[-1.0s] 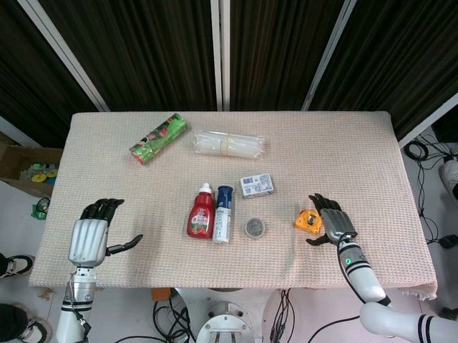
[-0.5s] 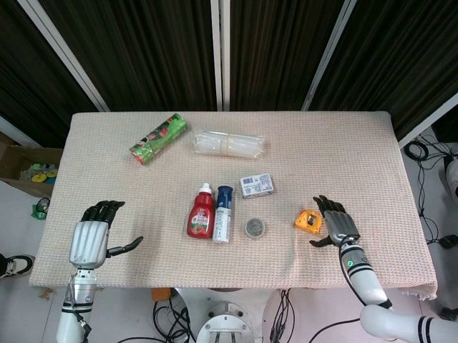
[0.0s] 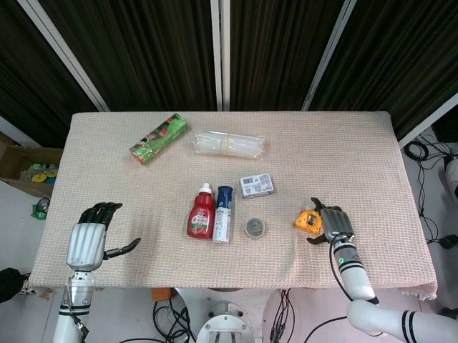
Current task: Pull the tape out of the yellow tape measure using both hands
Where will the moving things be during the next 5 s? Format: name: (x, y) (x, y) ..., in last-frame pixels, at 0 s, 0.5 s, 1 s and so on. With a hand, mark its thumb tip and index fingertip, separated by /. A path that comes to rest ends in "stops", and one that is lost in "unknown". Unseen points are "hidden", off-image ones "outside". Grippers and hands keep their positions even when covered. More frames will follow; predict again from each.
yellow tape measure: (308, 222) (308, 222) (308, 222) (307, 215) (284, 191) (236, 180) (208, 179) stops
left robot hand: (140, 239)/(122, 204) (140, 238)/(122, 204) (140, 238)/(122, 204) (140, 238)/(122, 203) (146, 231)/(128, 193) (168, 207)/(154, 167) (198, 190)/(192, 156) (206, 185)/(201, 162) (202, 182)/(198, 166) (202, 181)/(201, 167) (201, 177)/(202, 168)
right robot hand: (307, 239)/(311, 199) (306, 237)/(309, 208) (307, 234)/(310, 209) (305, 227)/(309, 202) (280, 203)/(287, 178) (233, 193)/(240, 166) (205, 192)/(211, 165) stops

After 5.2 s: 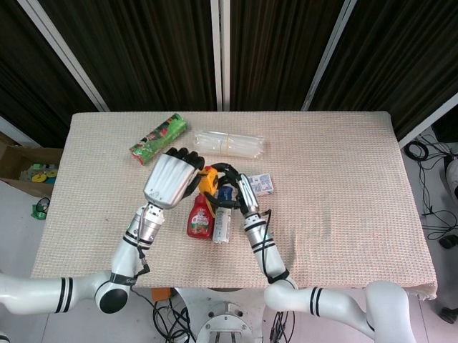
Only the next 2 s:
yellow tape measure: (208, 181) (207, 181) (205, 184) (207, 186) (224, 193)
left robot hand: (200, 174)/(202, 168) (199, 174)/(200, 167) (197, 170)/(199, 166) (194, 166)/(196, 163) (173, 150)/(174, 146)
right robot hand: (205, 193)/(211, 167) (204, 194)/(210, 168) (203, 197)/(208, 170) (205, 198)/(210, 171) (224, 206)/(228, 179)

